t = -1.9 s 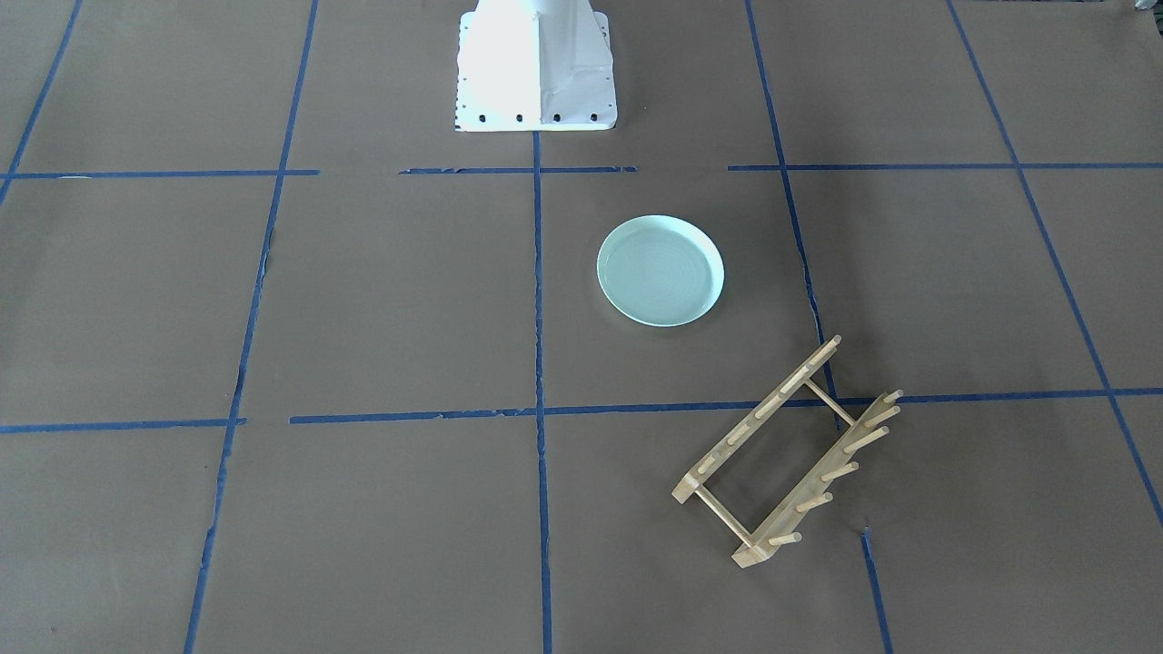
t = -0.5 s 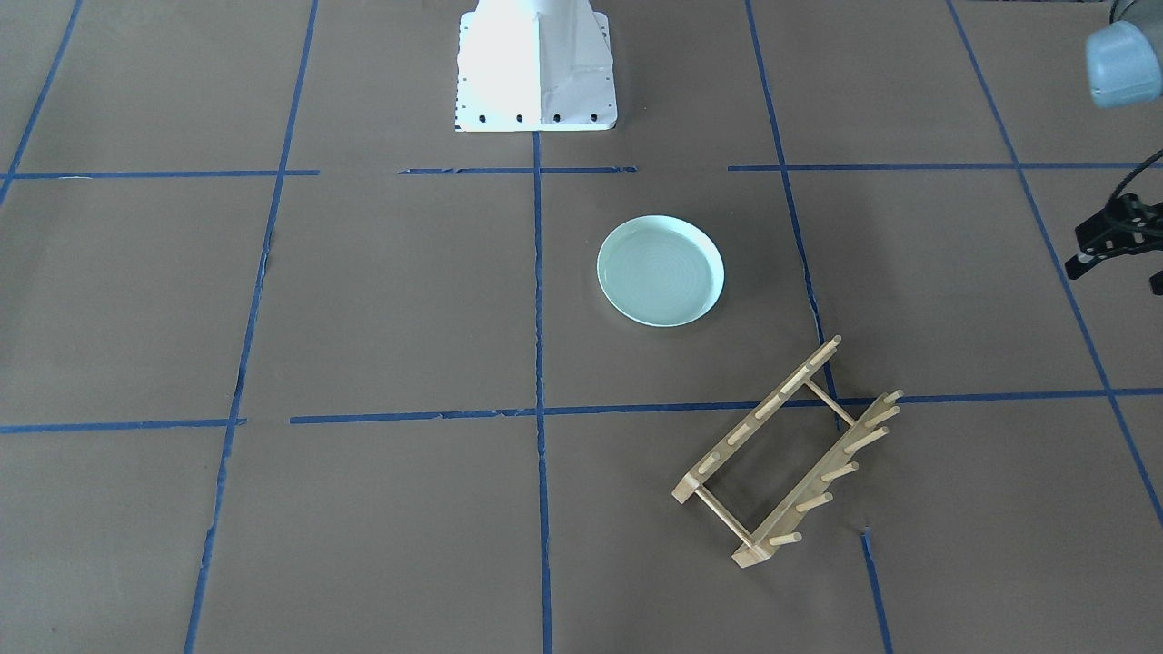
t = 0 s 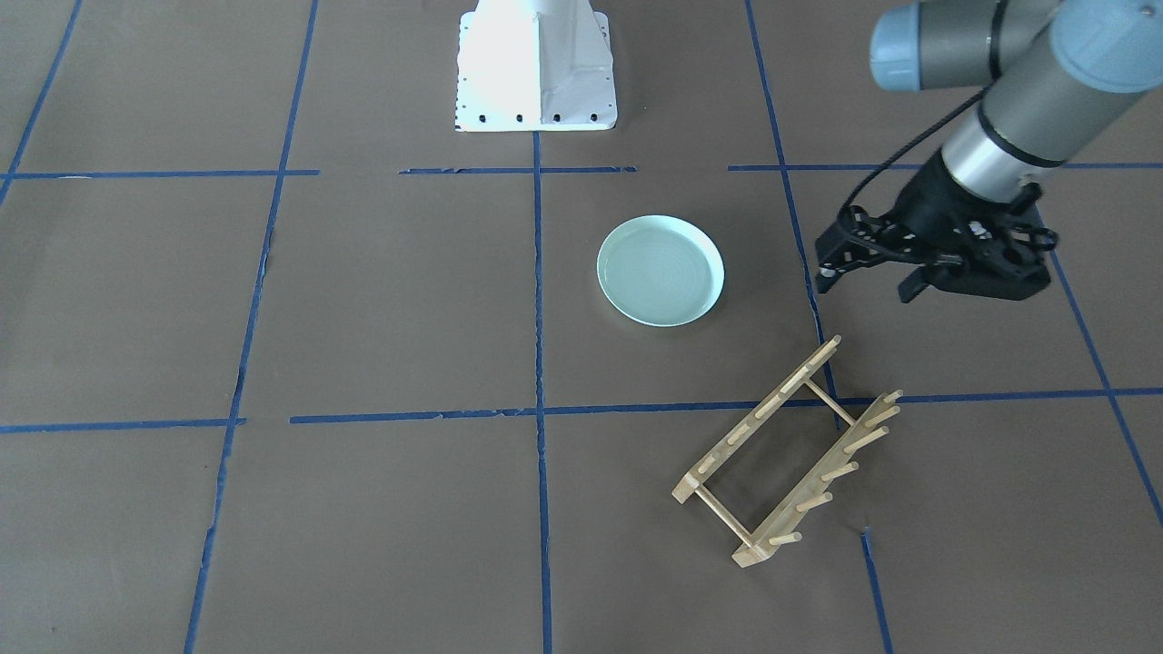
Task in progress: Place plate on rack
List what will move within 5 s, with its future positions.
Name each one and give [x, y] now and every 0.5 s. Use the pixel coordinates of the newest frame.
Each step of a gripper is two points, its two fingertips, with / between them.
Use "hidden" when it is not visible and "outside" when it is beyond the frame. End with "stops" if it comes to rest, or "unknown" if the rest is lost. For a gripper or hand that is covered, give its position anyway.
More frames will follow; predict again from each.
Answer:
light blue plate: [660, 271] [660, 271] [660, 271] [660, 271] [660, 271] [659, 271] [658, 272] [651, 268] [637, 258] [622, 247] [682, 331]
robot's left gripper: [899, 297]/[822, 286] [692, 266]/[622, 277] [624, 262]/[563, 281] [625, 266]/[571, 283] [628, 271]/[581, 285] [623, 275]/[588, 285] [609, 279]/[589, 284] [593, 283]/[592, 283] [578, 262]/[576, 262] [570, 218]/[568, 218] [624, 239]/[622, 239]

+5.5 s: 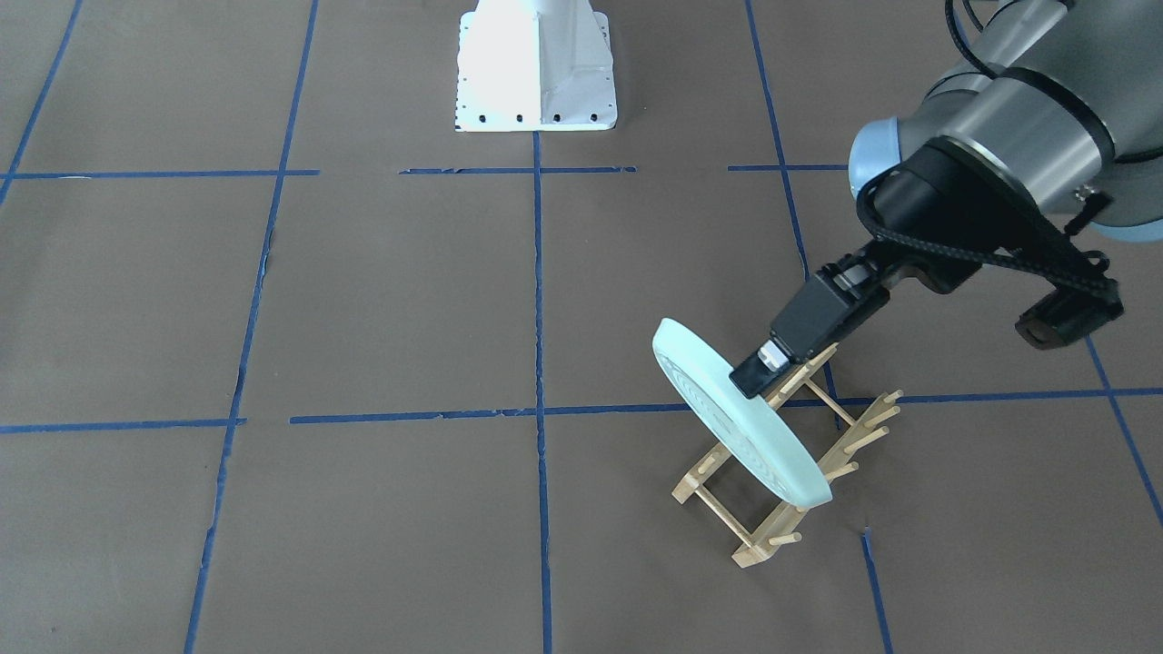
light blue plate: [741, 412] [761, 431] [781, 449] [801, 467] [788, 467] [776, 468] [774, 478] stops
robot's left gripper: [740, 384]/[740, 384] [823, 449]/[823, 450] [821, 454]/[821, 454] [820, 446]/[820, 446] [805, 442]/[805, 442] [788, 452]/[788, 452] [794, 458]/[793, 458] [807, 448]/[801, 449] [871, 405]/[829, 404] [1002, 376]/[937, 369] outside/[1110, 318]

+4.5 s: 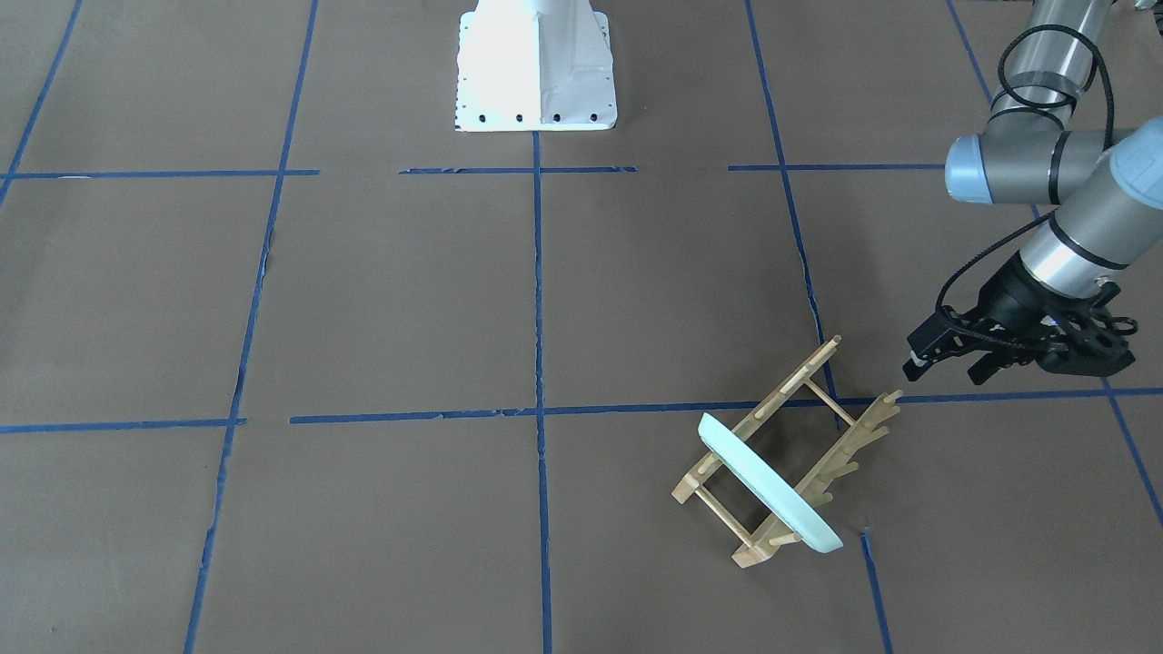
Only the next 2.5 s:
robot's left gripper: [1007, 375]/[942, 367] outside/[1115, 316] outside outside outside outside

